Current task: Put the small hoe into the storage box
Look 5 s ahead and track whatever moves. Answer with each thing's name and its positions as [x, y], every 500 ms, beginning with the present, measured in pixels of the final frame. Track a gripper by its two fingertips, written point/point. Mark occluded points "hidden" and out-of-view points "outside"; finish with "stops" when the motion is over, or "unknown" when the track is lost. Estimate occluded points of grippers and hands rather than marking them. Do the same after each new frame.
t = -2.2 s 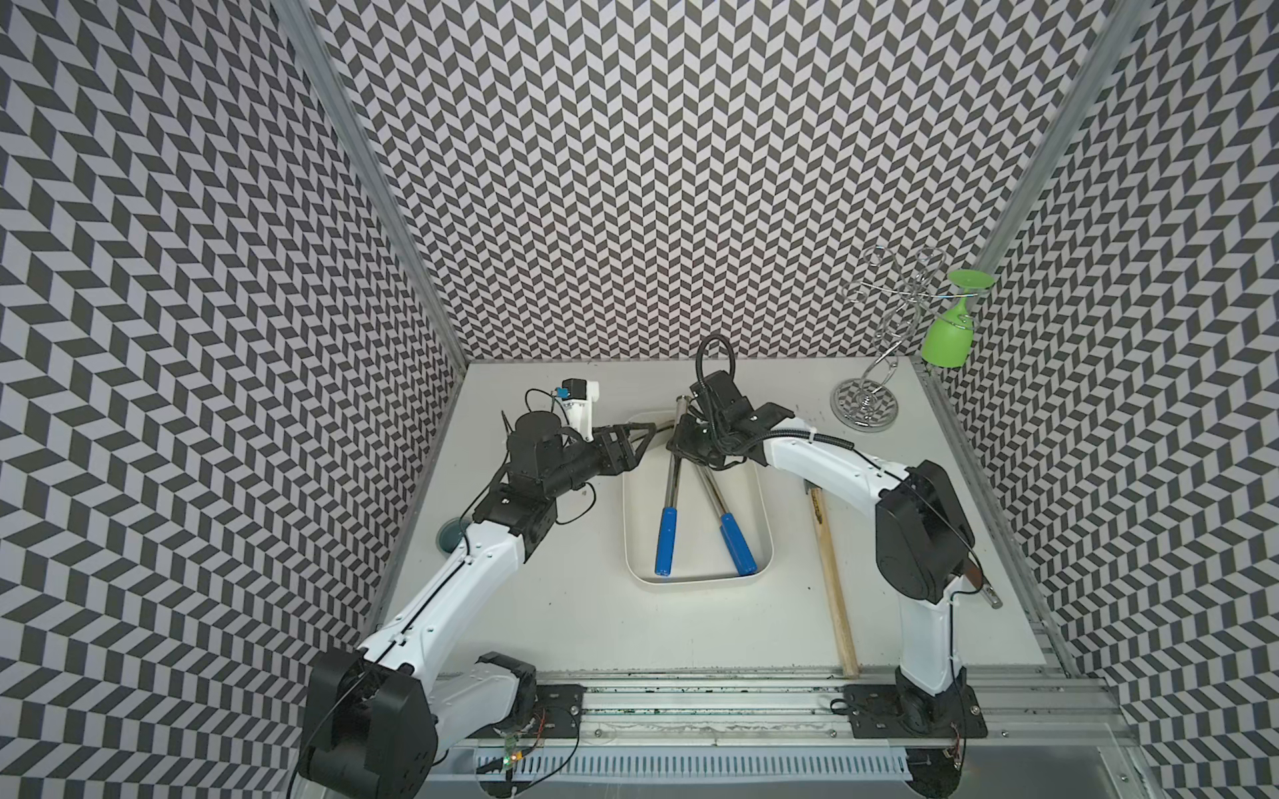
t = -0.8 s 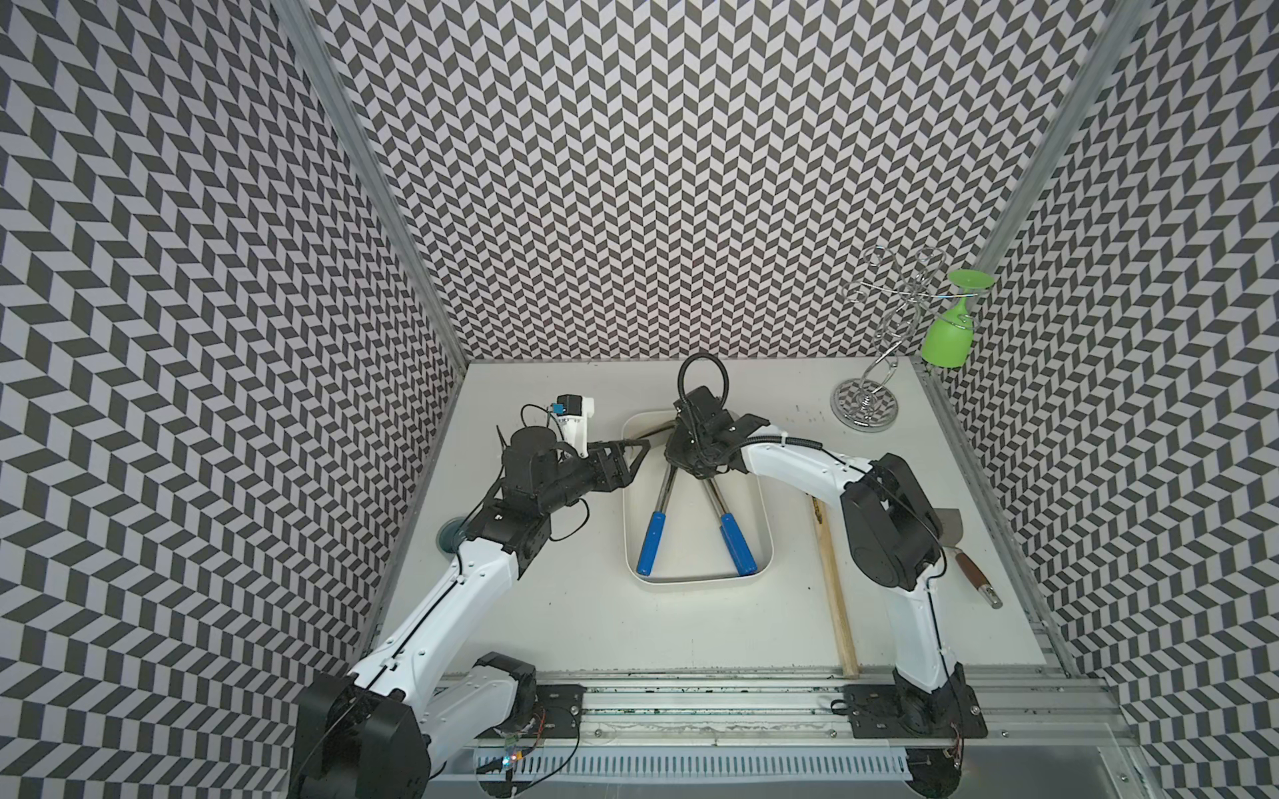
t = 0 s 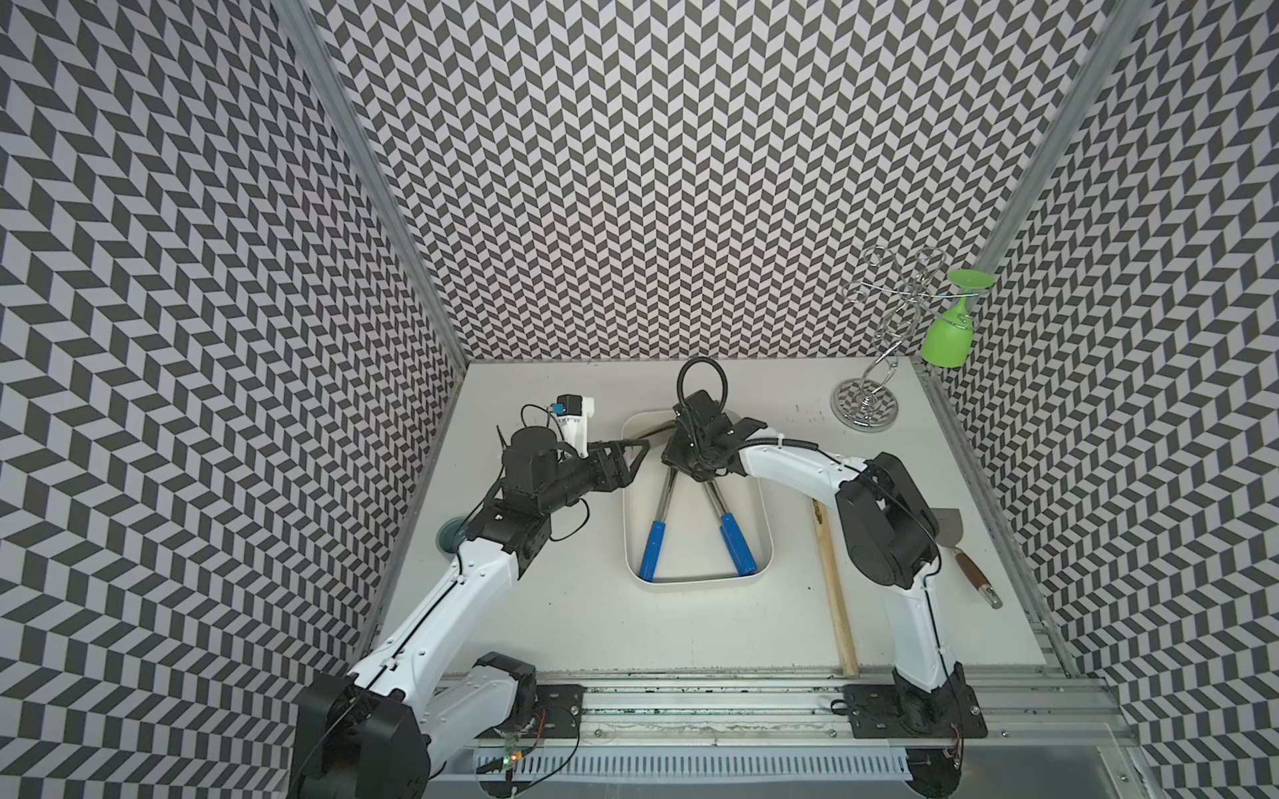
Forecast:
wooden-handled hoe: [829, 569] [829, 569] [829, 569] [829, 569] [829, 569] [829, 569] [821, 566] [820, 549] [807, 506] [757, 478] [713, 479]
robot's right gripper: [663, 455]/[682, 464] [659, 448]/[686, 461] [688, 386]/[720, 399] [799, 432]/[834, 447] [799, 488]/[836, 503] [802, 517]/[837, 529] [810, 523]/[828, 529] [818, 512]/[830, 516] [814, 460]/[827, 461] [716, 449]/[727, 442] [674, 450]/[684, 443]

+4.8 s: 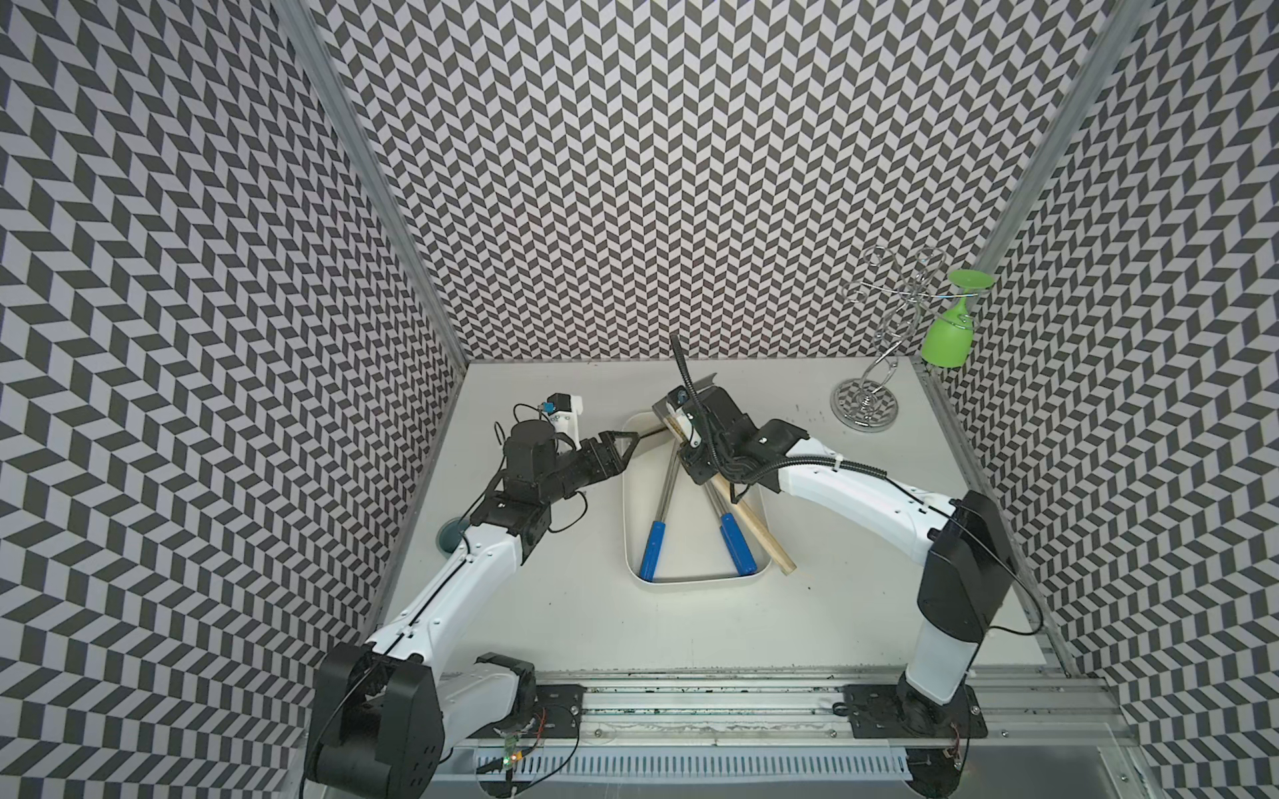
wooden-handled hoe: [719, 473] [703, 488] [697, 492] [693, 493] [699, 479] [707, 457] [693, 451] [698, 460] stops
robot's left gripper: [614, 446]/[638, 437] [613, 450]/[637, 441] [611, 453]/[636, 443] [610, 454]/[635, 445] [609, 454]/[635, 445] [610, 454]/[635, 445] [610, 454]/[636, 445] [629, 437]/[643, 421] [654, 418]/[660, 404] stops
robot's right gripper: [687, 450]/[698, 443] [665, 464]/[674, 457] [662, 474]/[672, 466] [653, 472]/[663, 466] [669, 433]/[678, 432] [665, 422]/[669, 426] stops

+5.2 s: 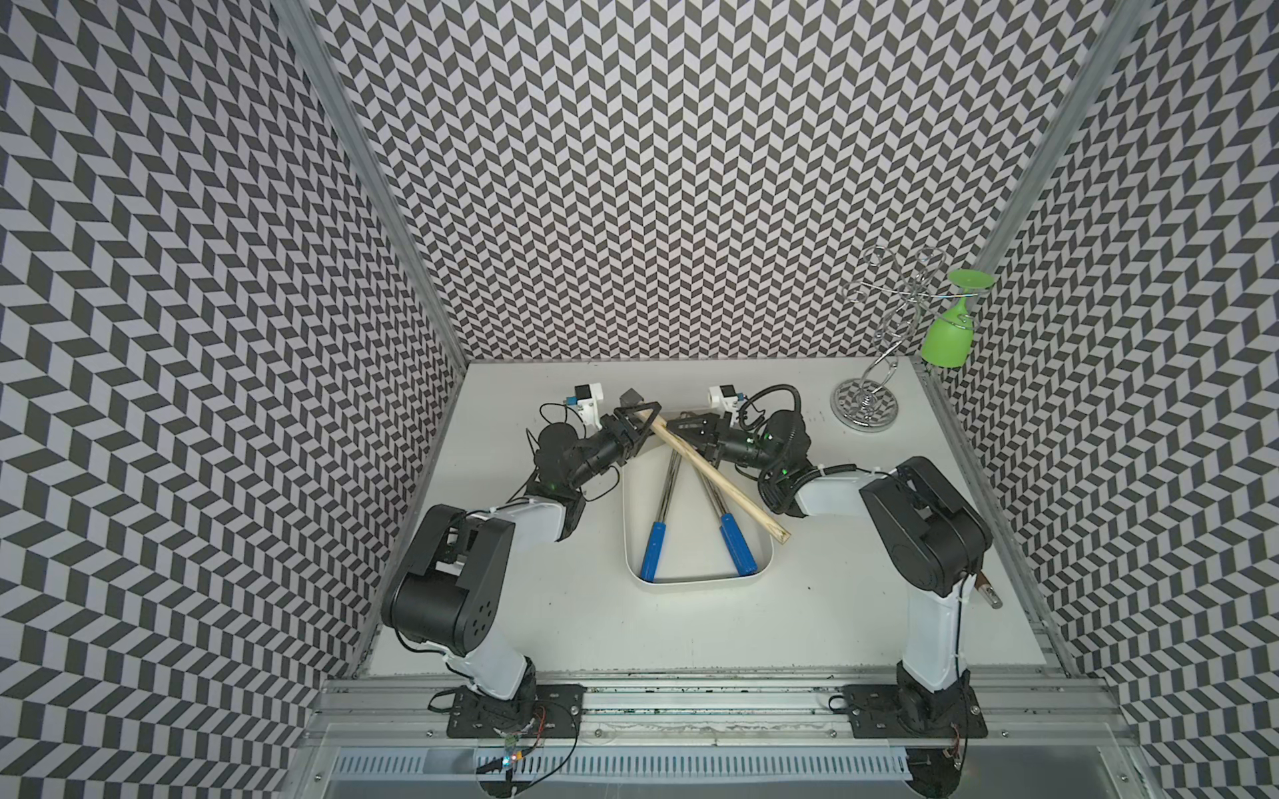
robot's left gripper: [658, 417]/[661, 406] [660, 423]/[662, 416] [660, 419]/[665, 411] [673, 411]/[679, 402] [674, 409]/[680, 400] [674, 413]/[687, 393] [668, 383]/[686, 360] [635, 392]/[649, 370] [631, 398]/[645, 376] stops
robot's right gripper: [667, 425]/[666, 432] [668, 424]/[669, 438] [673, 417]/[698, 410] [692, 460]/[724, 440] [701, 477]/[725, 458] [712, 477]/[720, 470] [711, 463]/[720, 459] [701, 463]/[708, 462] [701, 475]/[707, 476] [696, 491]/[703, 491] [699, 493]/[712, 492]

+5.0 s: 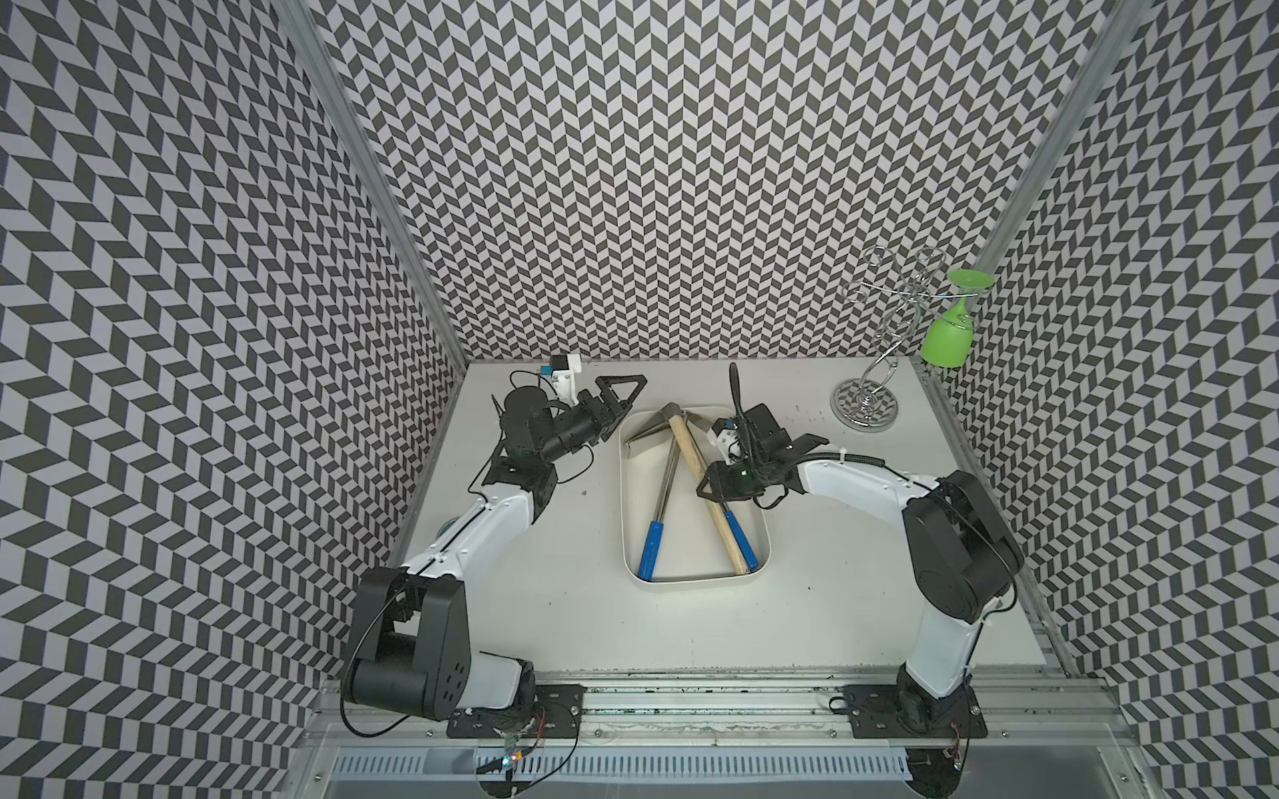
robot's left gripper: [631, 402]/[644, 380] [631, 403]/[644, 380] [631, 404]/[645, 381] [631, 410]/[645, 387] [629, 414]/[646, 393] [625, 405]/[650, 388] [614, 411]/[645, 397] [613, 422]/[644, 409] [615, 423]/[647, 409] [607, 420]/[643, 407] [554, 431]/[600, 418]
robot's right gripper: [700, 491]/[712, 491] [701, 490]/[711, 489] [696, 478]/[713, 475] [693, 473]/[710, 469] [688, 467]/[707, 462] [703, 422]/[724, 418] [673, 452]/[697, 446] [676, 451]/[696, 446] [675, 447]/[694, 442] [709, 400]/[742, 394] [799, 404]/[841, 407]

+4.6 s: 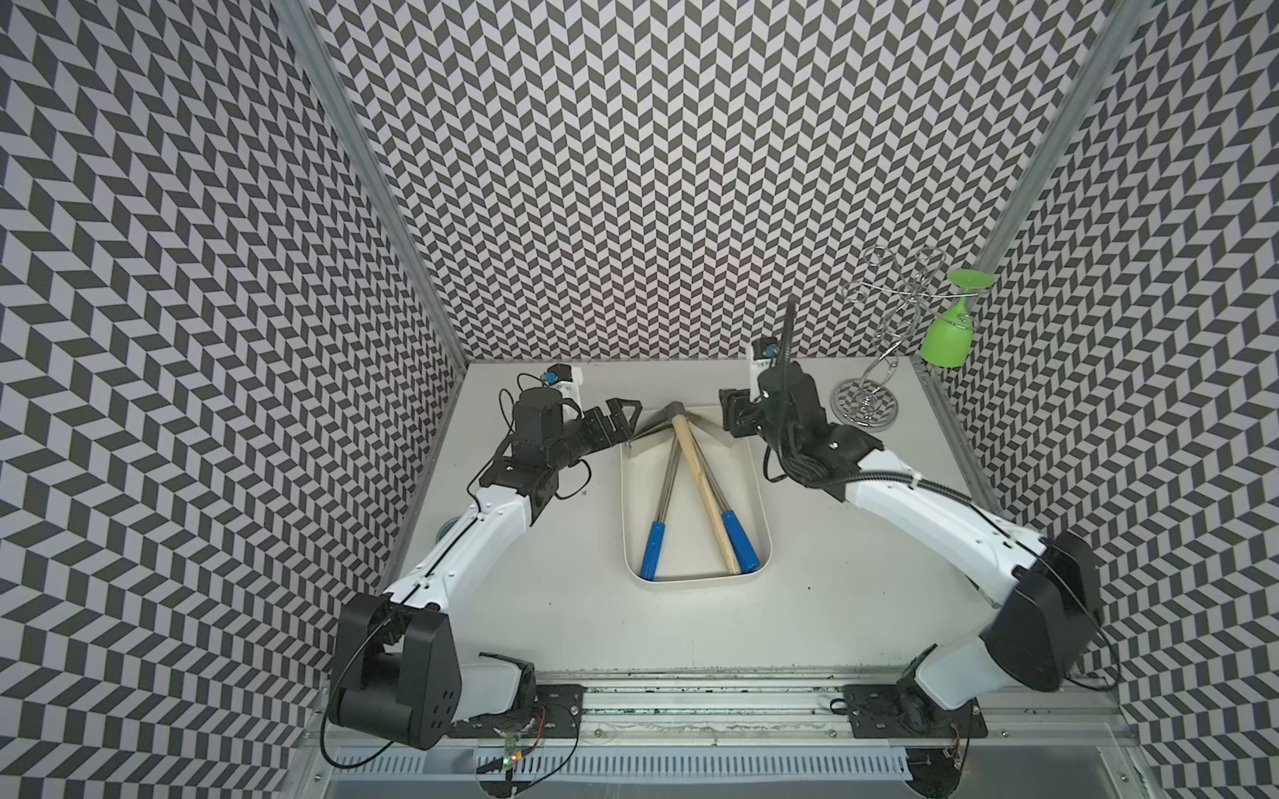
robot's left gripper: [604, 419]/[641, 406] [543, 443]/[590, 431] [487, 470]/[537, 450] [481, 484]/[530, 464] [494, 459]/[543, 446] [500, 467]/[551, 457] stops
robot's right gripper: [722, 393]/[757, 388] [814, 407]/[857, 412] [844, 423]/[892, 437] [854, 450]/[903, 461] [857, 457]/[909, 467] [857, 454]/[908, 464] [857, 454]/[908, 463] [847, 456]/[898, 460] stops

